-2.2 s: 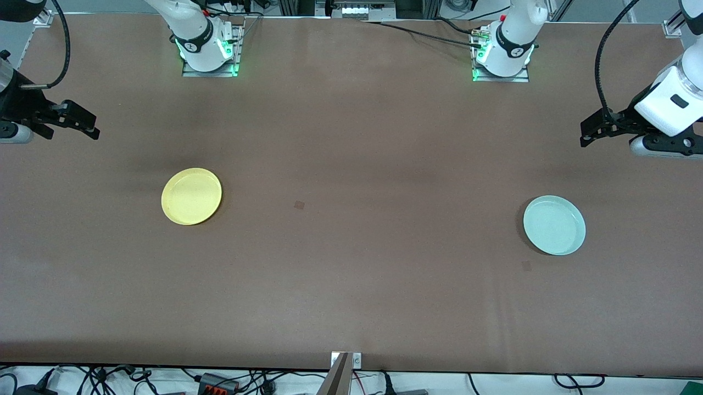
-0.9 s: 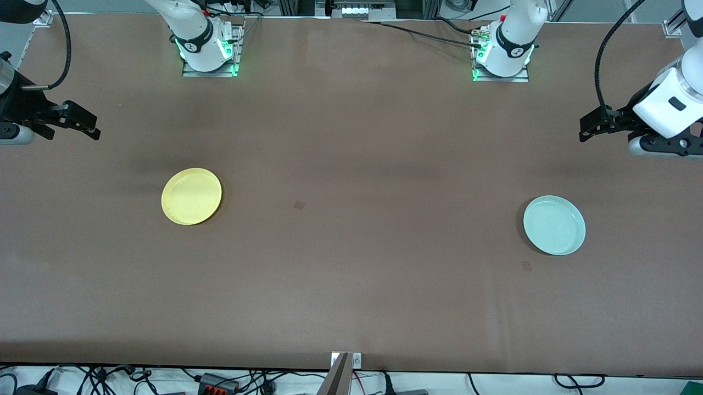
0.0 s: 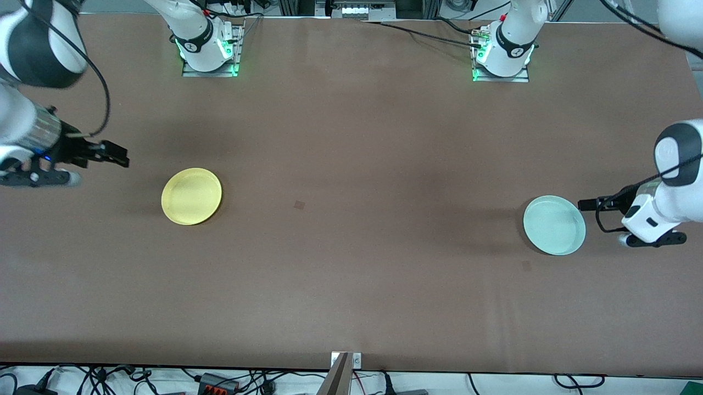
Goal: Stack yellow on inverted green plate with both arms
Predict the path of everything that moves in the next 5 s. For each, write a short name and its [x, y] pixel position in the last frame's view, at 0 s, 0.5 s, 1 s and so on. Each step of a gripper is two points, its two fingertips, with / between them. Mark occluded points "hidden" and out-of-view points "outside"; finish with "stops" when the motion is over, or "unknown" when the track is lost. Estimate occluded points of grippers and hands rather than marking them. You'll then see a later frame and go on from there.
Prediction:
yellow plate: [191, 196] [191, 196] [191, 196] [191, 196] [191, 196] [192, 195] [189, 193] [190, 193] [203, 195] [218, 199] [228, 202]
pale green plate: [554, 225] [554, 225] [554, 225] [551, 228] [549, 230] [544, 229] [524, 222] [486, 210] [454, 203] [429, 202] [411, 202]
robot's left gripper: [581, 205]/[614, 202] [577, 225]/[605, 225] [571, 228]/[590, 231] [573, 231]/[580, 233] [578, 236]/[578, 236] [583, 240]/[583, 240] [564, 231]/[565, 232] [519, 210]/[520, 211] [468, 189]/[469, 189] [439, 189]/[439, 189] [418, 187]/[418, 187]
robot's right gripper: [87, 164]/[125, 164] [133, 191]/[165, 189] [136, 198]/[167, 197] [142, 197]/[170, 197] [152, 195]/[170, 195] [161, 192]/[166, 192] [162, 189]/[163, 189] [154, 190]/[154, 190] [177, 192]/[178, 192] [192, 196]/[193, 195] [201, 196]/[201, 196]

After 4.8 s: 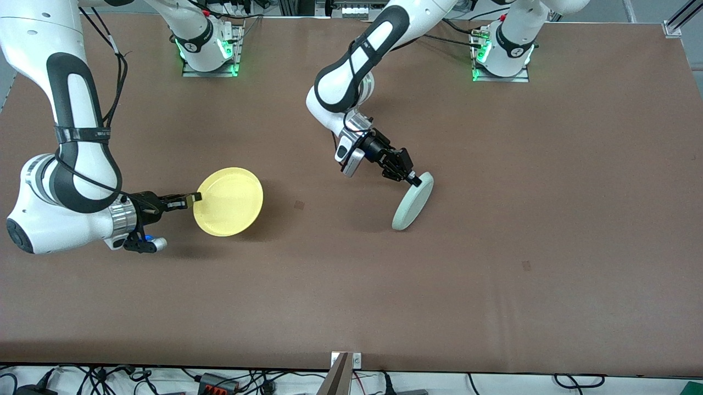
yellow plate: [228, 202] [228, 202] [227, 203] [227, 203] [246, 205] [305, 210] [358, 220] [395, 212] [396, 215] stops
pale green plate: [413, 201] [408, 205] [402, 210] [398, 215] stops
robot's left gripper: [421, 186]/[421, 186] [417, 190]/[418, 189] [404, 185]/[410, 180] [369, 196]/[393, 180] [357, 206]/[383, 188] [417, 209]/[451, 199] [478, 213]/[516, 213] [512, 204]/[549, 207] [540, 190]/[579, 196] [567, 167]/[610, 172] [575, 162]/[616, 169]
robot's right gripper: [198, 196]/[199, 196] [201, 196]/[202, 196] [202, 196]/[202, 196] [196, 197]/[197, 197] [211, 198]/[212, 198] [272, 202]/[273, 202] [329, 206]/[330, 207] [369, 194]/[370, 194] [371, 200]/[371, 201] [375, 198]/[376, 198] [378, 195]/[379, 196]

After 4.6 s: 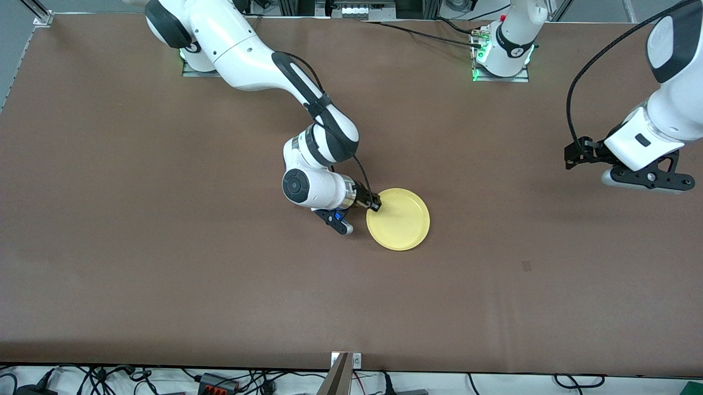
robot's left gripper: [568, 166]/[611, 171] [574, 161]/[616, 168] [565, 153]/[606, 160] [571, 150]/[613, 153] [567, 146]/[610, 149] stops
robot's right gripper: [375, 198]/[376, 198] [378, 195]/[379, 195] [374, 194]/[384, 201] [333, 202]/[361, 214] [278, 207]/[312, 214] [198, 218]/[235, 225] [91, 208]/[132, 214] [22, 179]/[64, 185] [23, 169]/[68, 173] [38, 158]/[80, 162] [46, 144]/[88, 146]

